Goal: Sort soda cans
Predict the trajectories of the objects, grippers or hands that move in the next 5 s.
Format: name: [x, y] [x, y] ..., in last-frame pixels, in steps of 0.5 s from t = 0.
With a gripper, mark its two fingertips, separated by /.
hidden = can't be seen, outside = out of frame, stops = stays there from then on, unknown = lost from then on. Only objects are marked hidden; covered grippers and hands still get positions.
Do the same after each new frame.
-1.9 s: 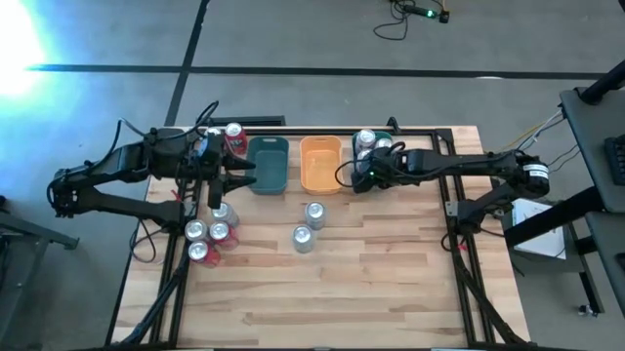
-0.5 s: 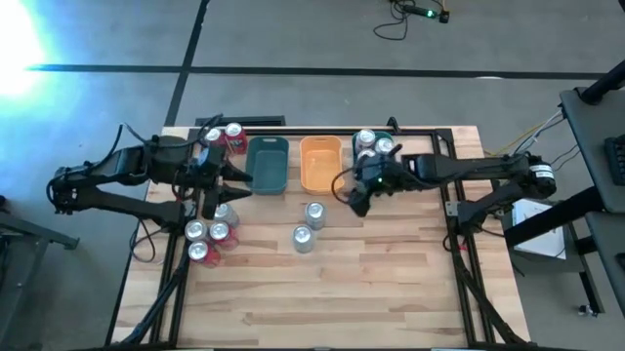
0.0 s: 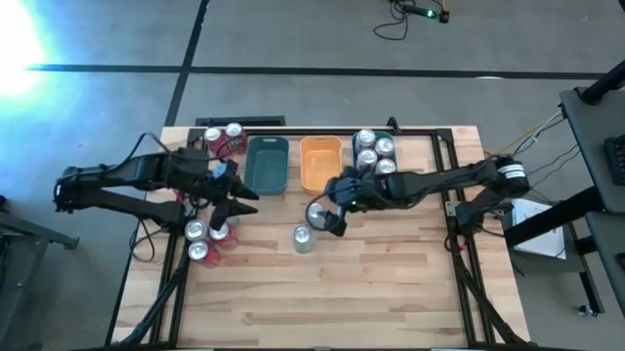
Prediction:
silver soda can: [314, 215] [314, 215] [314, 215] [314, 215] [312, 206] [312, 171] [320, 150] [317, 151] [315, 151] stops
left gripper: [258, 211]/[259, 198] [260, 222]/[262, 210] [261, 221]/[263, 209] [262, 219]/[264, 207] [259, 214]/[262, 201] [256, 207]/[257, 193] [259, 197]/[259, 182] [262, 187]/[260, 173] [261, 186]/[260, 172] [261, 184]/[259, 172] [258, 198]/[259, 184]
right gripper: [326, 218]/[323, 196] [316, 225]/[313, 202] [316, 225]/[313, 204] [315, 225]/[313, 205] [313, 216]/[312, 196] [311, 182]/[314, 162] [318, 161]/[323, 142] [316, 162]/[321, 142] [315, 162]/[321, 140] [315, 162]/[320, 138] [310, 207]/[311, 183]

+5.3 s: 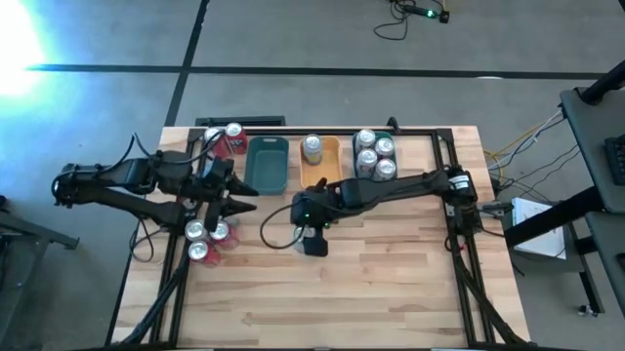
silver soda can: [304, 239] [304, 239] [303, 239] [303, 239] [307, 206] [325, 155] [325, 158] stops
left gripper: [257, 208]/[259, 194] [252, 219]/[256, 206] [252, 219]/[256, 206] [252, 219]/[256, 206] [250, 216]/[253, 203] [252, 203]/[253, 188] [252, 200]/[253, 187] [252, 199]/[252, 184] [252, 199]/[251, 185] [249, 202]/[247, 189] [244, 206]/[241, 193]
right gripper: [307, 241]/[304, 216] [306, 249]/[303, 225] [305, 249]/[302, 227] [305, 249]/[302, 229] [308, 215]/[306, 196] [323, 166]/[327, 146] [324, 168]/[327, 149] [328, 170]/[331, 150] [331, 174]/[336, 150] [334, 185]/[335, 162] [334, 192]/[335, 168]

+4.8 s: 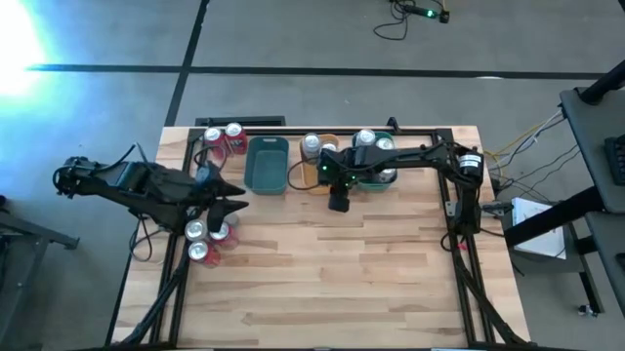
silver soda can: [226, 214] [226, 214] [226, 214] [226, 214] [226, 214] hidden hidden hidden hidden hidden [300, 163]
left gripper: [248, 204]/[245, 192] [238, 208]/[236, 194] [228, 213]/[226, 196] [222, 217]/[224, 199] [218, 220]/[223, 202] [220, 223]/[227, 204] [222, 224]/[229, 206] [223, 223]/[229, 206] [245, 207]/[252, 190] [273, 188]/[280, 169] [297, 172]/[303, 154]
right gripper: [335, 192]/[335, 169] [334, 191]/[335, 168] [332, 190]/[334, 167] [330, 187]/[333, 164] [329, 184]/[333, 162] [329, 184]/[333, 162] [329, 184]/[333, 162] [330, 185]/[334, 162] [338, 187]/[340, 164] [347, 189]/[348, 167] [355, 191]/[355, 169]

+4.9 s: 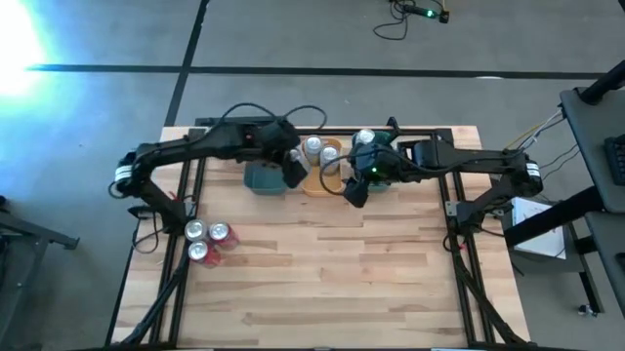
silver soda can: [299, 162] [304, 166] [310, 171] [314, 174] stops
left gripper: [296, 172]/[302, 153] [301, 175]/[308, 158] [306, 179]/[315, 162] [292, 186]/[301, 169] [250, 199]/[258, 181] [208, 212]/[216, 192] [185, 222]/[204, 214] [183, 229]/[208, 225] [185, 231]/[211, 227] [189, 234]/[213, 230] [190, 234]/[215, 233]
right gripper: [355, 191]/[355, 169] [356, 192]/[355, 170] [357, 193]/[356, 171] [357, 195]/[356, 172] [357, 196]/[356, 174] [357, 198]/[356, 175] [356, 198]/[355, 175] [355, 197]/[354, 175] [348, 202]/[347, 179] stops

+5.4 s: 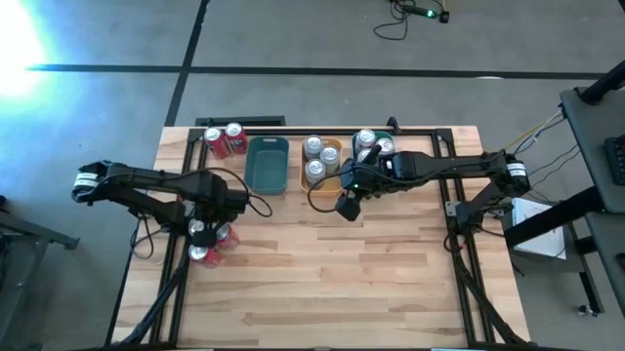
silver soda can: [201, 232] [201, 232] [201, 232] [200, 233] [202, 231] [207, 227] [232, 216] [257, 204] [285, 209] [298, 219] [296, 221]
red soda can: [225, 235] [226, 235] [228, 234] [228, 234] [231, 235] [237, 235] [242, 237] [247, 240] stops
left gripper: [191, 233]/[216, 235] [192, 231]/[216, 236] [192, 229]/[216, 238] [193, 228]/[215, 239] [195, 227]/[216, 237] [198, 223]/[219, 232] [223, 213]/[244, 219] [249, 202]/[269, 207] [276, 208]/[296, 210] [289, 217]/[309, 219] [287, 219]/[307, 221]
right gripper: [346, 205]/[344, 182] [346, 206]/[344, 184] [348, 207]/[346, 185] [350, 208]/[347, 185] [351, 207]/[349, 185] [353, 207]/[351, 184] [357, 206]/[354, 184] [360, 206]/[357, 183] [374, 213]/[371, 191] [385, 224]/[381, 201] [386, 227]/[382, 204]

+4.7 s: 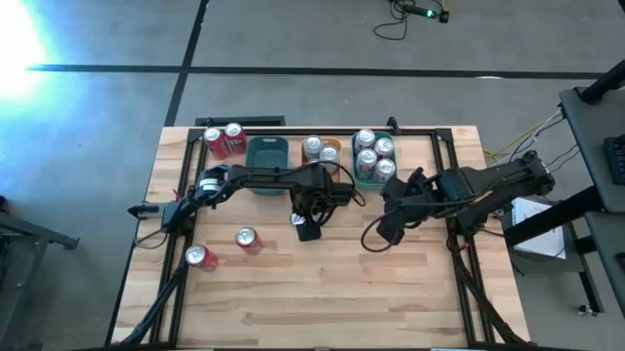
silver soda can: [300, 221] [294, 220] [292, 222] [293, 224] [301, 224] [303, 225] [310, 224] [319, 222] stops
left gripper: [291, 219]/[311, 221] [285, 218]/[305, 220] [281, 220]/[304, 222] [278, 218]/[301, 220] [276, 214]/[293, 215] [277, 223]/[290, 221] [291, 223]/[301, 219] [295, 219]/[304, 214] [285, 218]/[294, 214] [277, 217]/[286, 214] [277, 215]/[286, 213]
right gripper: [387, 227]/[382, 205] [386, 226]/[382, 204] [385, 226]/[381, 203] [385, 225]/[382, 203] [387, 224]/[384, 202] [386, 224]/[383, 202] [379, 226]/[377, 204] [356, 230]/[360, 208] [334, 226]/[342, 202] [323, 228]/[329, 203] [320, 232]/[324, 210]

